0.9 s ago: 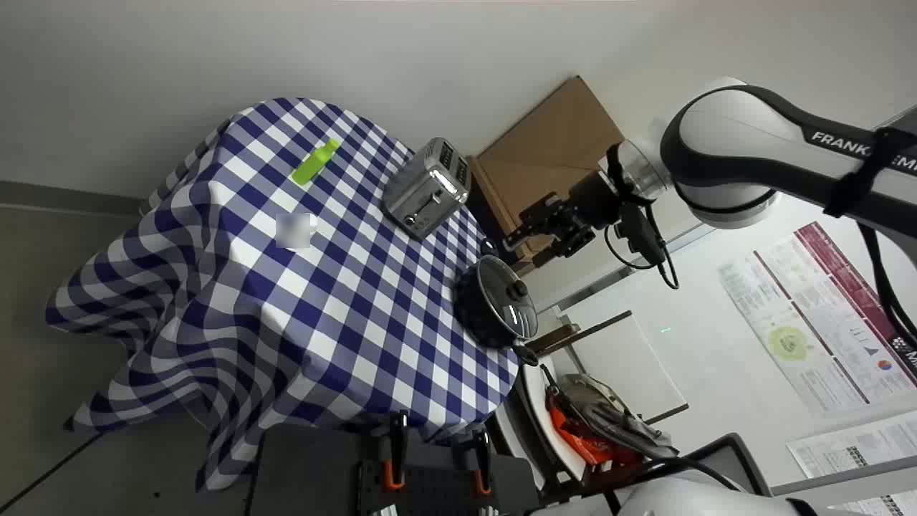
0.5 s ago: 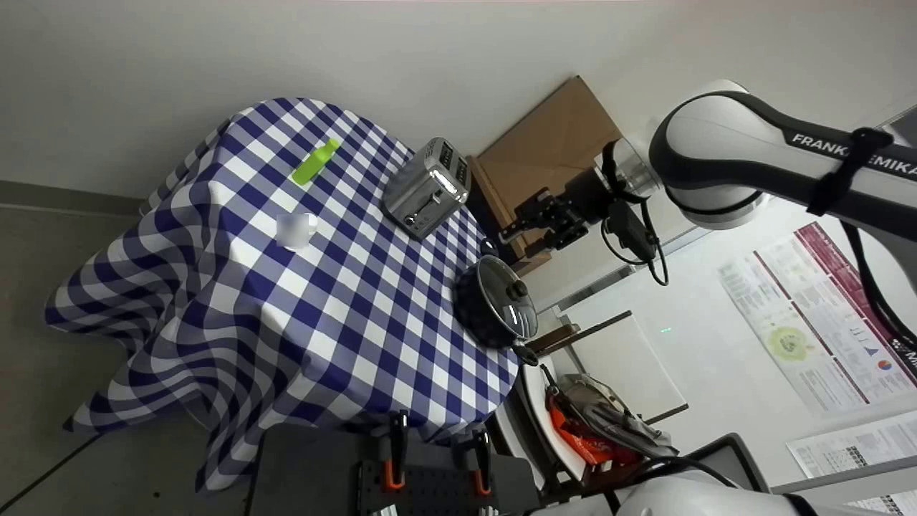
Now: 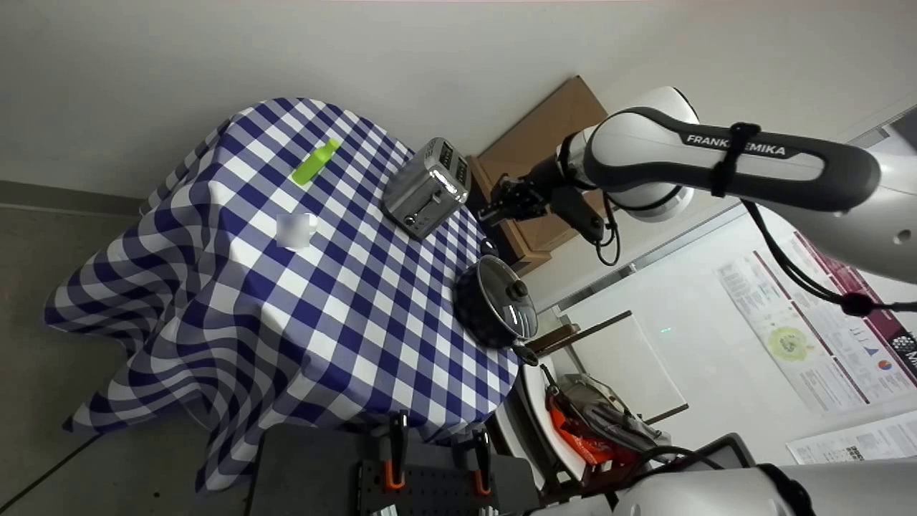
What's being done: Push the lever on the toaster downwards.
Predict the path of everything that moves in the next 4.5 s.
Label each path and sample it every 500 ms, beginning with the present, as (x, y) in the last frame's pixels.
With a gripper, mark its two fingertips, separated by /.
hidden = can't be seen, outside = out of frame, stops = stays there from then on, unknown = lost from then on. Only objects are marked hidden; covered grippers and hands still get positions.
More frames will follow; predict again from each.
toaster lever: (438, 195) (438, 195) (438, 195) (436, 197) (424, 209) (417, 216) stops
gripper: (491, 222)/(481, 216) (456, 197)/(456, 197) (445, 197)/(445, 197) (438, 198)/(438, 198) (429, 210)/(429, 210) (425, 216)/(424, 216) (419, 218)/(419, 218) (424, 232)/(423, 231) (455, 250)/(447, 242) (494, 262)/(470, 242)

